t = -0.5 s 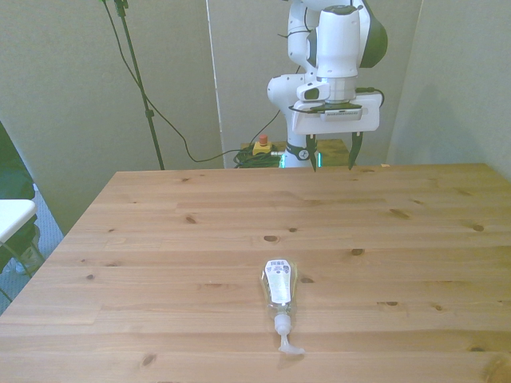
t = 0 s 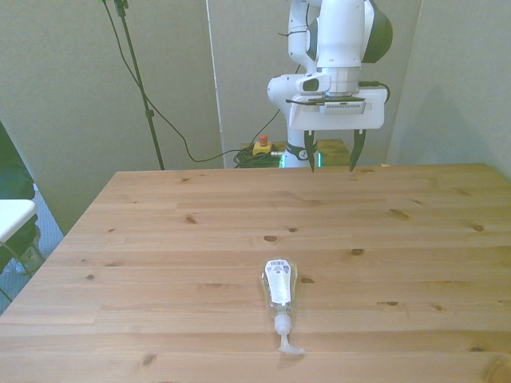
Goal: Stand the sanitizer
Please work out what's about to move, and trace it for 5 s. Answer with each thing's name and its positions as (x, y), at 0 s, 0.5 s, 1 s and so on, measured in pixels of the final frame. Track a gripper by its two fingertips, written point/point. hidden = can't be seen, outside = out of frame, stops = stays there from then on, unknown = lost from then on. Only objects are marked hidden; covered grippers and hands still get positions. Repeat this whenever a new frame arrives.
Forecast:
clear sanitizer pump bottle: (280, 297) (280, 297) (280, 297) (280, 297) (280, 297) (280, 297) (287, 298) (296, 299) (302, 291) (305, 268) (308, 265)
robot gripper: (313, 172)/(350, 172) (297, 222)/(341, 225) (281, 272)/(331, 279) (268, 313)/(321, 324) (266, 319)/(313, 330) (265, 326)/(305, 336) (269, 320)/(303, 328) (276, 310)/(302, 316) (284, 287)/(306, 291) (297, 242)/(315, 246) (300, 239)/(319, 243)

